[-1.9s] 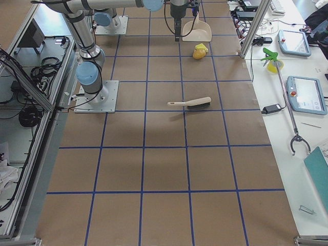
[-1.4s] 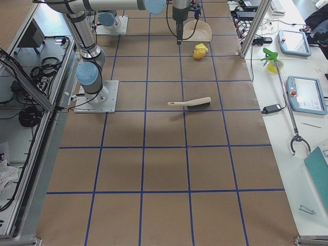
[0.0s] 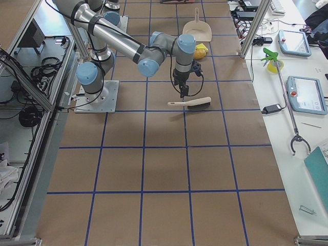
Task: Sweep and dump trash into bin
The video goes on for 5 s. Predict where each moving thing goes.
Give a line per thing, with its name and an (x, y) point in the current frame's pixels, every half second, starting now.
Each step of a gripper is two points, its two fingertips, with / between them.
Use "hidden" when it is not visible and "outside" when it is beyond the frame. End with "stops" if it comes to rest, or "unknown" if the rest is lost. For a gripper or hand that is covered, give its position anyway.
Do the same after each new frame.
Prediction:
beige hand brush with black bristles: (193, 104) (193, 104) (193, 104) (193, 103) (193, 102) (195, 100) (197, 98) (195, 86) (194, 74) (192, 62) (194, 56)
robot's left gripper: (195, 1)/(186, 5) (199, 7)/(189, 9) (201, 13)/(192, 14) (201, 15)/(192, 16) (198, 17)/(194, 18) stops
robot's right gripper: (176, 86)/(182, 97) (179, 95)/(184, 106) (177, 98)/(182, 110) (175, 99)/(179, 110) (175, 101)/(178, 109) (176, 105)/(177, 108) (180, 98)/(180, 102) (182, 77)/(183, 80) (177, 63)/(177, 66) (176, 57)/(175, 60) (179, 53)/(179, 56)

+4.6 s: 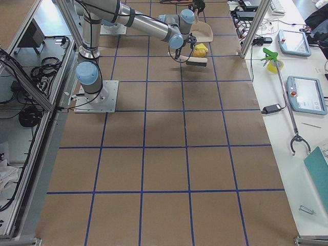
beige hand brush with black bristles: (192, 60) (194, 56) (195, 50) (195, 44) (194, 38) (191, 33) (191, 33) (191, 35) (193, 43) (195, 55) (195, 71)
beige dustpan: (198, 30) (198, 30) (198, 30) (198, 30) (198, 30) (198, 30) (198, 30) (198, 30) (201, 23) (204, 13) hidden
yellow sponge piece: (201, 48) (201, 47) (202, 43) (205, 37) (207, 33) (207, 32) (207, 31) (207, 30) (209, 23) (212, 12) hidden
orange-brown potato-like lump: (199, 54) (200, 51) (200, 46) (200, 40) (200, 34) (199, 31) (198, 31) (198, 31) (200, 25) (202, 14) hidden
robot's left gripper: (197, 18)/(194, 18) (197, 18)/(194, 18) (197, 18)/(194, 18) (197, 18)/(194, 18) (197, 18)/(194, 18) (198, 17)/(194, 18) (198, 17)/(194, 17) (197, 17)/(194, 17) (198, 15)/(194, 15) (197, 3)/(194, 4) outside
robot's right gripper: (176, 57)/(176, 59) (179, 53)/(179, 55) (180, 47)/(179, 50) (181, 40)/(180, 42) (179, 33)/(178, 36) (175, 28)/(175, 31) (176, 27)/(175, 29) (175, 30)/(174, 32) (178, 36)/(177, 38) (179, 53)/(179, 56) (175, 70)/(175, 73)

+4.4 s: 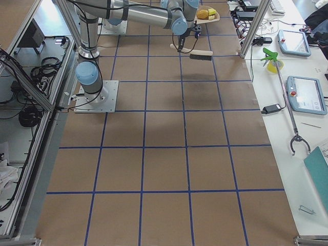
beige hand brush with black bristles: (195, 53) (195, 68) (195, 83) (195, 95) (197, 102) (197, 104) stops
robot's left gripper: (197, 6)/(193, 7) outside outside outside outside outside outside outside outside outside outside
robot's right gripper: (179, 49)/(179, 52) (176, 67)/(175, 70) (176, 82)/(176, 85) (179, 95)/(179, 99) (180, 101)/(180, 104) (181, 102)/(181, 105) (182, 102)/(182, 105) (182, 102)/(182, 105) (181, 103)/(182, 106) (182, 102)/(183, 107) (185, 94)/(186, 106)

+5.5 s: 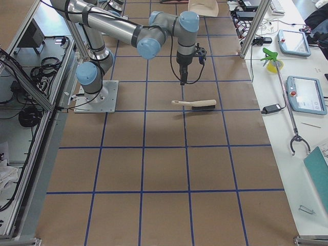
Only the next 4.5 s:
beige dustpan: (203, 5) (204, 21) (202, 28) (200, 32) stops
robot's left gripper: outside (207, 9)/(203, 9) (204, 16)/(200, 16) (203, 18)/(199, 18) (203, 18)/(197, 18) (204, 9)/(196, 9) outside outside outside outside
robot's right gripper: (182, 73)/(182, 85) (179, 56)/(180, 69) (177, 49)/(179, 60) (174, 41)/(177, 52) (172, 39)/(176, 49) stops

